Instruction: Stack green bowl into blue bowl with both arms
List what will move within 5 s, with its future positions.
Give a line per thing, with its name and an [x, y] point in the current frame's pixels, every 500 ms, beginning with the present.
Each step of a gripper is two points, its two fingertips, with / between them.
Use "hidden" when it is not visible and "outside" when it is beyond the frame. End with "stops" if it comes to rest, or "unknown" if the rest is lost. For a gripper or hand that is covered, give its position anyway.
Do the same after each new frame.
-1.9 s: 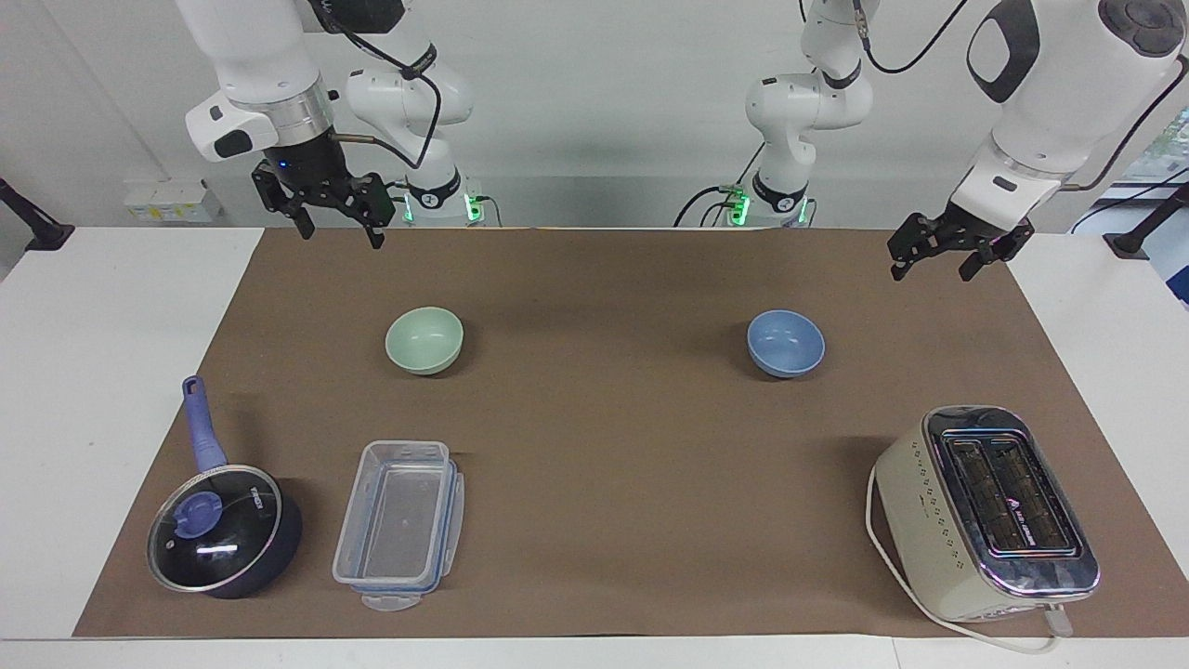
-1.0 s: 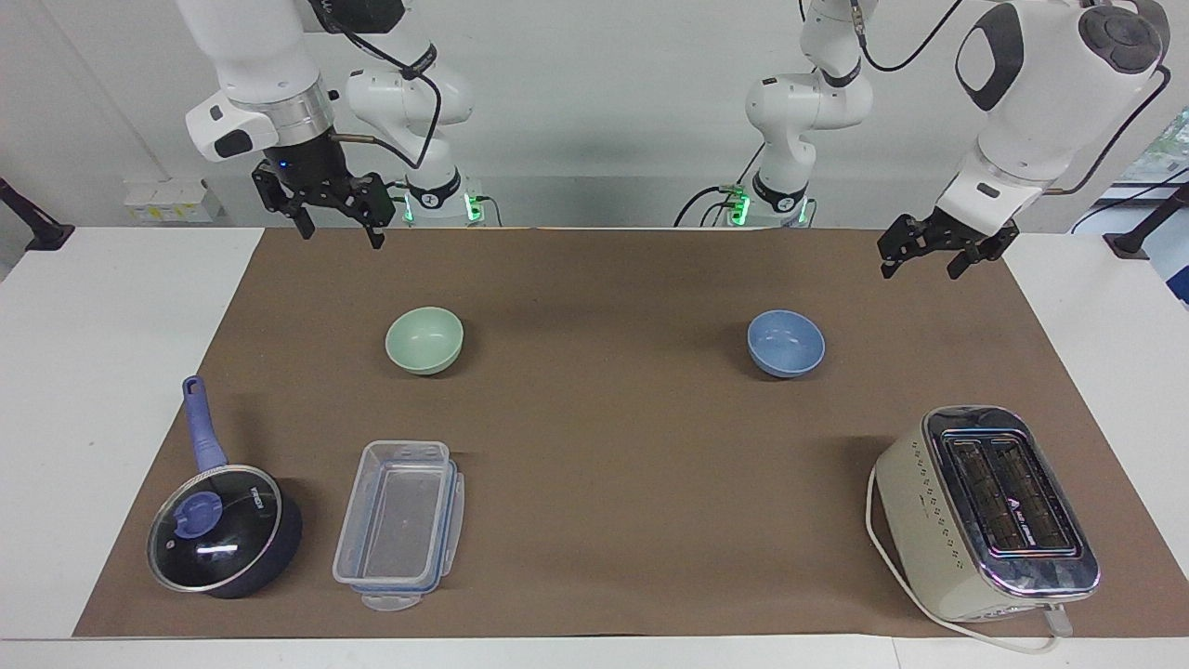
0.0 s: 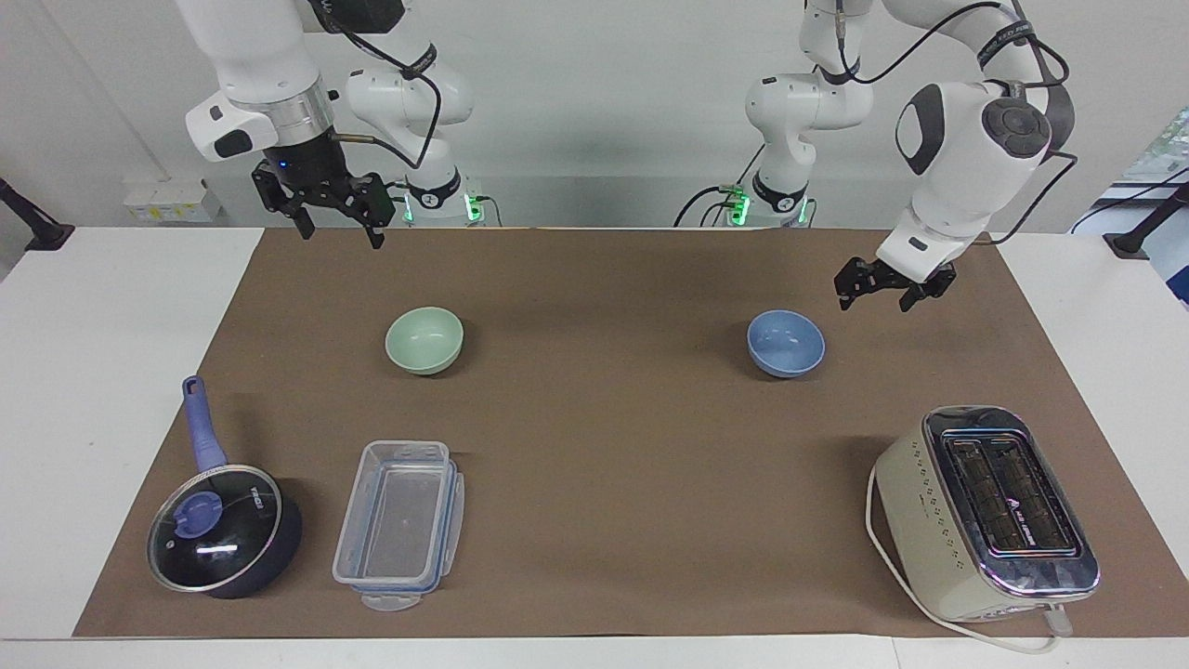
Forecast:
blue bowl: [786, 344] [786, 344] [786, 344] [780, 344] [757, 339] [762, 337] [769, 327] [751, 316] [687, 312] [632, 309] [625, 310]
robot's left gripper: [847, 306]/[902, 306] [816, 320]/[867, 321] [786, 333]/[832, 334] [776, 338]/[817, 339] [782, 341]/[787, 342] [791, 341]/[794, 341] [800, 330]/[803, 330] [792, 321]/[795, 321] [713, 323]/[716, 323] [661, 315]/[663, 315] [646, 316]/[663, 317]

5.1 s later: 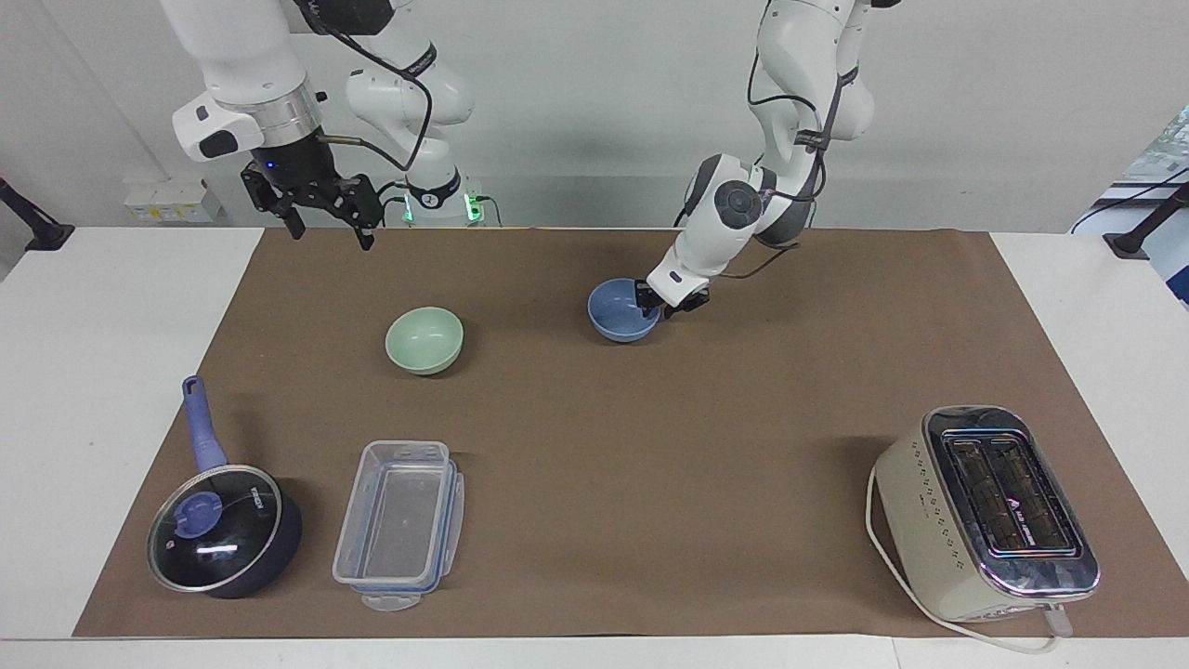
robot's left gripper: [645, 316]/[665, 317] [675, 319]/[720, 319] [753, 317]/[804, 317] [840, 312]/[896, 310] [853, 311]/[909, 308] [882, 291]/[940, 290] [913, 275]/[976, 272] stops
robot's right gripper: [301, 233]/[366, 244] [301, 233]/[366, 244] [301, 233]/[366, 244] [301, 233]/[366, 244] [301, 233]/[366, 244] [301, 233]/[366, 244] [301, 233]/[365, 244] [265, 237]/[324, 252] [312, 285]/[365, 297] [348, 310]/[395, 319] [360, 330]/[406, 337]

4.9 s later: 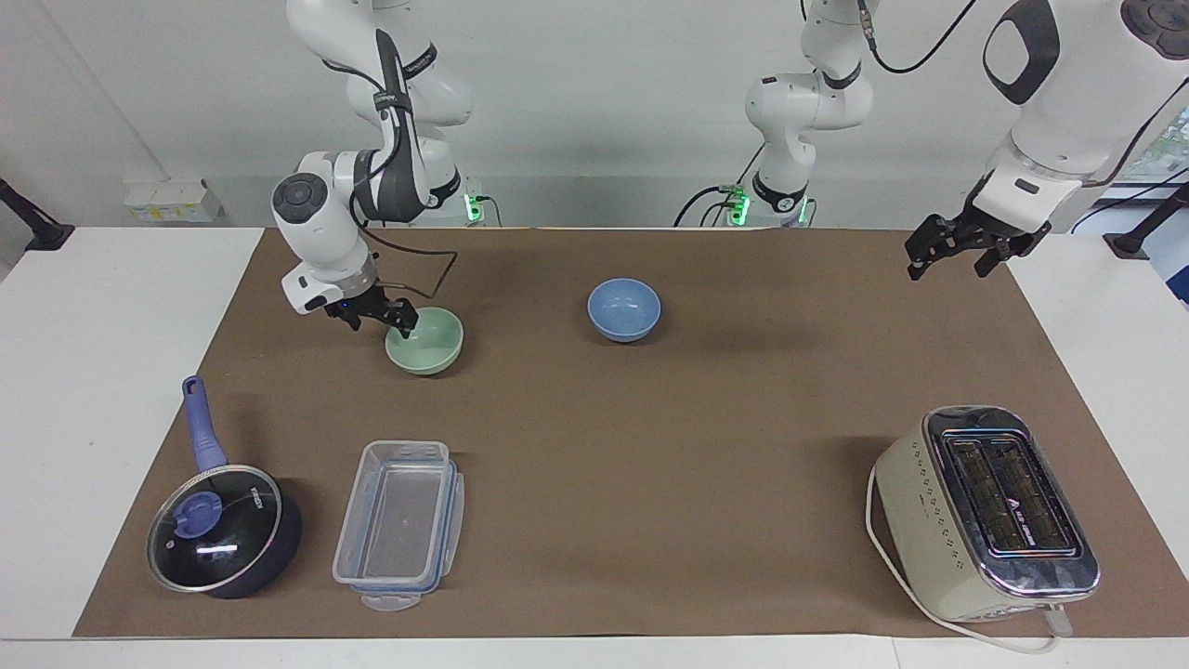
green bowl: [424, 340] [424, 340] [424, 340] [446, 337] [500, 317] [573, 296] [603, 283] [618, 288] [623, 295] stops
robot's right gripper: [358, 327]/[405, 334] [371, 335]/[415, 342] [388, 342]/[405, 344] [404, 339]/[407, 339] [465, 314]/[468, 315] [533, 296]/[536, 296] [570, 288]/[572, 288] [579, 298]/[581, 298] [586, 300]/[589, 300] stops

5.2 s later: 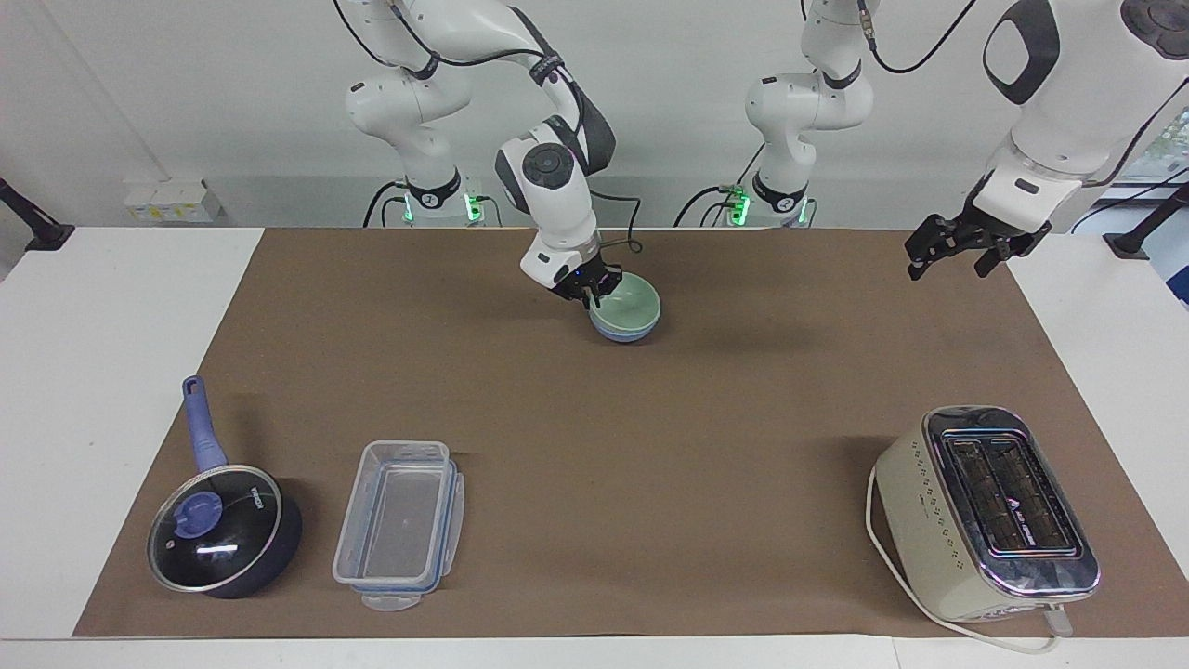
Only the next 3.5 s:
robot's right gripper: [587, 306]/[597, 304] [585, 302]/[601, 301] [500, 295]/[537, 295] [361, 272]/[418, 276] [284, 238]/[348, 247] [280, 241]/[345, 250] [287, 236]/[352, 245] [289, 235]/[354, 244]

